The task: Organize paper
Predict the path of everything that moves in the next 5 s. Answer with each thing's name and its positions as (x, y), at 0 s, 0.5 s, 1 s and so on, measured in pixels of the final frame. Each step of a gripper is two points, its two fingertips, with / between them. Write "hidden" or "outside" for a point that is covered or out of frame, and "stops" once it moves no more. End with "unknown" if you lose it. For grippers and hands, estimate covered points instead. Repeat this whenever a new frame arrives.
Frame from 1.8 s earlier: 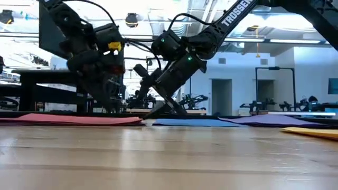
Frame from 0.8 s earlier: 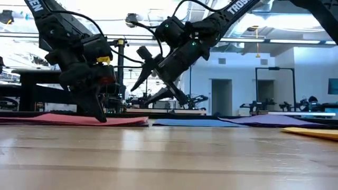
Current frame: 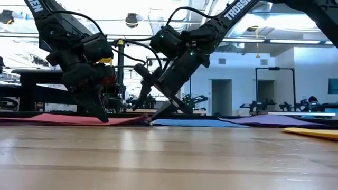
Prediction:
left gripper: (105, 122)/(108, 121) (105, 122)/(108, 121) (105, 122)/(108, 121) (105, 122)/(108, 121) (105, 122)/(108, 121) (105, 122)/(108, 121) (105, 122)/(108, 121) (106, 122)/(110, 120) (110, 121)/(113, 119) (111, 118)/(115, 116) (101, 118)/(104, 117)
right gripper: (133, 111)/(148, 121) (132, 101)/(147, 112) (130, 108)/(146, 120) (130, 104)/(145, 116) (127, 101)/(143, 112) (130, 106)/(145, 117) (131, 110)/(147, 120) (129, 110)/(145, 121) (124, 108)/(139, 119) (125, 101)/(138, 112) (126, 99)/(139, 110)

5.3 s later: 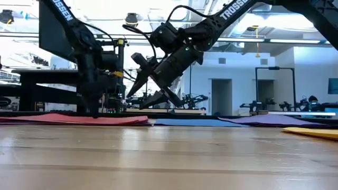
red paper sheet: (76, 119) (78, 119) (68, 118) (67, 119) (65, 118) (61, 116) (64, 109) (69, 106) (73, 104) (79, 102) (82, 102)
orange paper sheet: hidden hidden (74, 120) (74, 120) (74, 120) (71, 120) (62, 120) stops
left gripper: (95, 118)/(97, 118) (98, 119)/(100, 118) (87, 113)/(91, 112) (92, 101)/(97, 100) (96, 118)/(98, 117) (101, 116)/(103, 115) (93, 102)/(95, 100) (98, 91)/(100, 89) (101, 87)/(103, 86) (108, 82)/(110, 81) (111, 80)/(113, 78)
right gripper: (127, 97)/(139, 109) (130, 100)/(143, 112) (135, 90)/(147, 101) (136, 73)/(147, 86) (133, 83)/(145, 95) (135, 82)/(146, 94) (136, 73)/(147, 85) (137, 69)/(147, 81) (129, 79)/(139, 90) (121, 84)/(135, 96) (120, 84)/(135, 96)

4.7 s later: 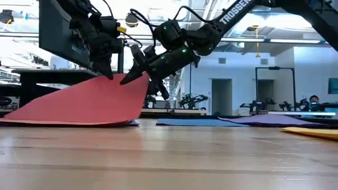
red paper sheet: (82, 102) (82, 102) (87, 99) (149, 64) (210, 46) (180, 84) (188, 134) (193, 145) (200, 149) (203, 150) (203, 150)
left gripper: (111, 80)/(113, 78) (111, 80)/(114, 78) (111, 81)/(114, 79) (104, 57)/(108, 55) (91, 40)/(97, 39) outside (88, 56)/(91, 55) (89, 57)/(92, 56) (90, 57)/(93, 56) (82, 79)/(86, 78) (76, 110)/(80, 109)
right gripper: (120, 84)/(135, 96) (120, 83)/(135, 96) (128, 88)/(132, 89) (168, 26)/(171, 27) outside outside (192, 123)/(195, 121) (194, 127)/(196, 125) (191, 107)/(190, 102) (160, 94)/(167, 96) (123, 96)/(138, 111)

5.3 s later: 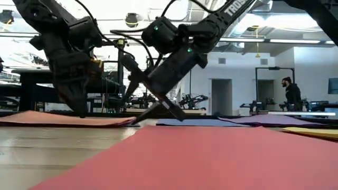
orange paper sheet: (62, 119) (63, 120) (64, 120) (65, 117) (64, 118) (62, 119) (62, 119) (64, 119) (91, 106) (135, 83) (178, 62)
purple paper sheet: (67, 122) (69, 122) (71, 122) stops
left gripper: (82, 118)/(86, 117) (86, 121)/(90, 120) (89, 123)/(93, 122) (89, 123)/(93, 122) (90, 122)/(94, 122) (90, 122)/(95, 122) (90, 123)/(95, 122) (92, 123)/(96, 122) (87, 117)/(92, 115) (79, 106)/(84, 105) (78, 102)/(83, 101)
right gripper: (121, 105)/(130, 125) (123, 105)/(136, 122) (122, 103)/(139, 118) (118, 102)/(131, 121) (117, 106)/(130, 123) (116, 107)/(131, 124) (115, 104)/(128, 122) (115, 100)/(122, 118) (134, 79)/(138, 92) (166, 44)/(169, 50) (194, 14)/(196, 15)

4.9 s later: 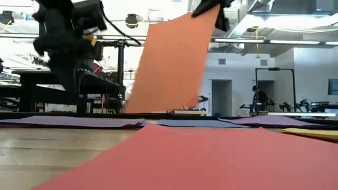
orange paper sheet: (170, 64) (209, 54) (214, 55) (200, 29) hidden hidden hidden hidden (31, 118) (20, 117) (24, 125)
purple paper sheet: (71, 122) (83, 121) (75, 115) (82, 115) (84, 116) (87, 118) (90, 119) stops
blue paper sheet: (71, 123) (83, 122) hidden hidden hidden hidden hidden hidden hidden hidden hidden
left gripper: (72, 97)/(77, 96) (100, 122)/(105, 122) (86, 116)/(91, 115) (100, 80)/(106, 78) outside outside outside outside outside outside outside
right gripper: (191, 16)/(194, 17) (204, 6)/(207, 7) (204, 1)/(207, 2) outside outside outside outside outside (64, 75)/(66, 77) (53, 92)/(56, 94) (66, 98)/(70, 100)

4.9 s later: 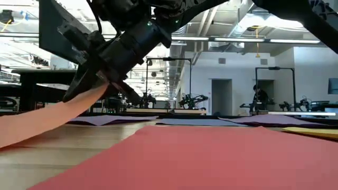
orange paper sheet: (24, 124) (24, 129) (24, 132) stops
purple paper sheet: (90, 119) (90, 119) (90, 119) (90, 119) (90, 119) (90, 118) (93, 114) (95, 113) (112, 101) (176, 82) (232, 82)
left gripper: outside outside outside (79, 76)/(85, 74) (78, 113)/(83, 113) (78, 118)/(82, 117) (77, 120)/(81, 119) (76, 120)/(80, 119) (83, 100)/(87, 99) (96, 66)/(100, 64) (101, 60)/(104, 58)
right gripper: (63, 100)/(66, 102) (76, 89)/(85, 92) (102, 60)/(113, 65) (133, 56)/(142, 61) (134, 101)/(146, 105) (123, 106)/(135, 113) (111, 100)/(121, 109) (114, 102)/(119, 111) (132, 93)/(135, 98) (186, 66)/(189, 65) (233, 60)/(236, 58)

